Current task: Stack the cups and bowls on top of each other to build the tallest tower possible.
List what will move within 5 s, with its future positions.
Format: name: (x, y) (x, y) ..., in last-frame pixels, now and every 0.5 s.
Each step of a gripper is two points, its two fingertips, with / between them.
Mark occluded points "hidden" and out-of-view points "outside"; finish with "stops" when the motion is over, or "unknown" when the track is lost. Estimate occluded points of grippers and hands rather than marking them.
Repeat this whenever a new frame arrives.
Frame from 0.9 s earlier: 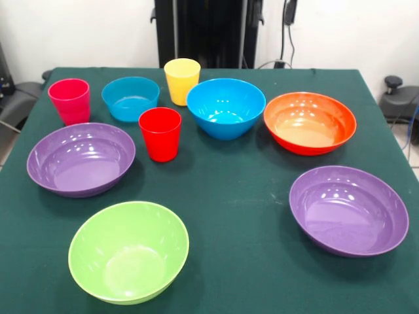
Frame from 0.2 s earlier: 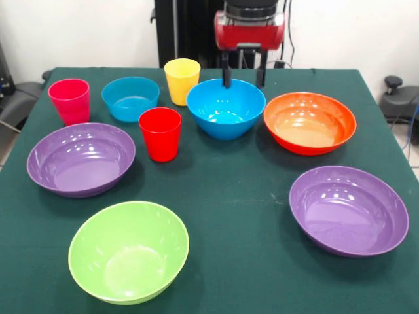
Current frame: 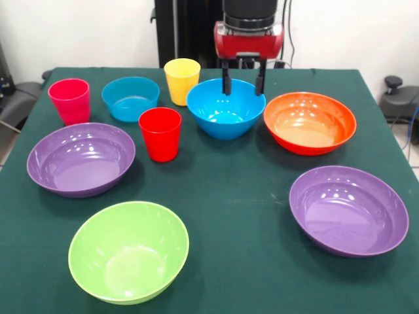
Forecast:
gripper: (257, 95)/(233, 95) (267, 106)/(245, 106) (276, 106)/(254, 107) (277, 105)/(255, 106) (271, 104)/(249, 104) (269, 106)/(247, 106) (268, 107)/(246, 107) (266, 109)/(245, 109) (249, 113)/(227, 112) (230, 117)/(209, 116) (231, 119)/(209, 119)

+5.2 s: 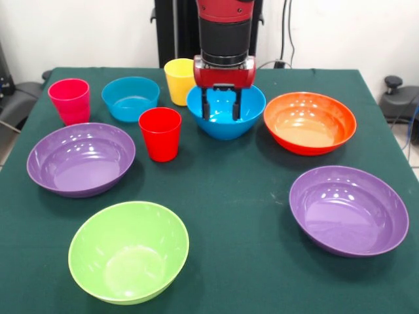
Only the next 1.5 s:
gripper: (234, 120)/(212, 119) (251, 117)/(229, 118) (255, 117)/(234, 117) (263, 121)/(242, 121)

